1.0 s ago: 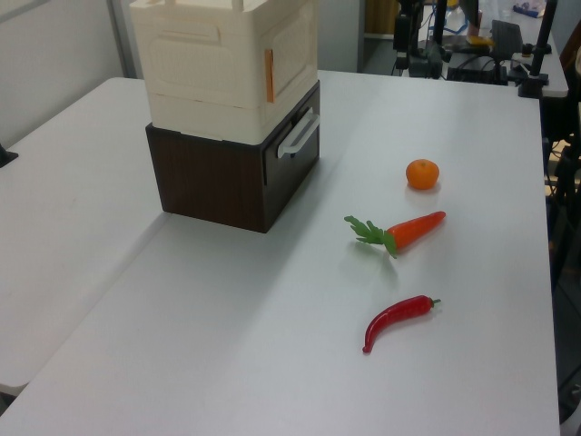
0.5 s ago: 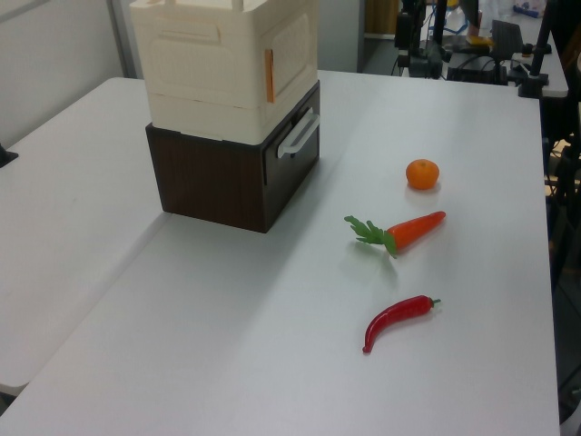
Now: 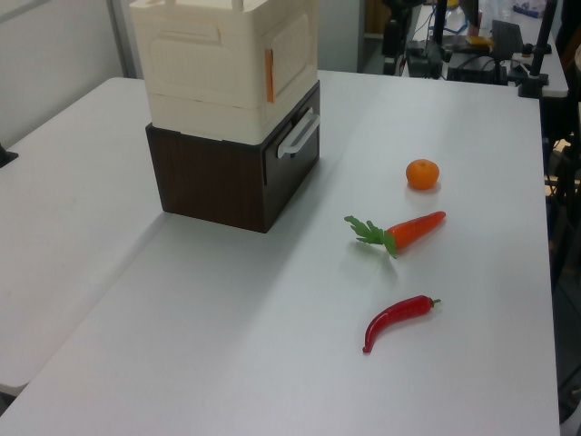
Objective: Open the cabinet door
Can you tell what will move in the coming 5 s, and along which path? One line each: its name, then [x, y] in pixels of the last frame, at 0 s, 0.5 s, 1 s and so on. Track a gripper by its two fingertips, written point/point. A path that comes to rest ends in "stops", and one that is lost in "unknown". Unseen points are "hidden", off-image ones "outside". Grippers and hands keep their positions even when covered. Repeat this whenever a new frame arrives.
cream cabinet door with orange handle: [290, 54] [290, 54] [290, 54] [290, 54] [290, 54] [290, 54] [292, 55] [300, 56] [309, 57] [314, 57] [322, 57]
gripper: [398, 58]/[389, 76] [346, 70]/[331, 88] [308, 56]/[293, 72] [291, 59]/[276, 77] [280, 75]/[273, 84] [277, 79]/[274, 83] [280, 80]/[278, 83] [299, 77]/[295, 81] [333, 40]/[316, 58] [326, 11]/[307, 25] [307, 28]/[288, 43]

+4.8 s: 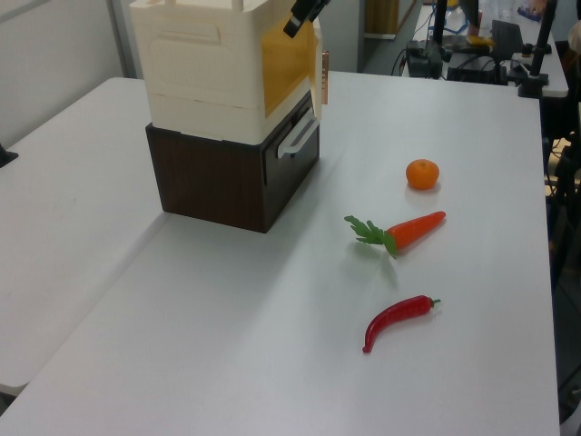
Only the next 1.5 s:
cream cabinet door with orange handle: [317, 57] [332, 56] [356, 50] [369, 43]
gripper: [309, 21]/[290, 35] [322, 41]/[304, 57] [376, 34]/[361, 53] [404, 56]/[392, 76]

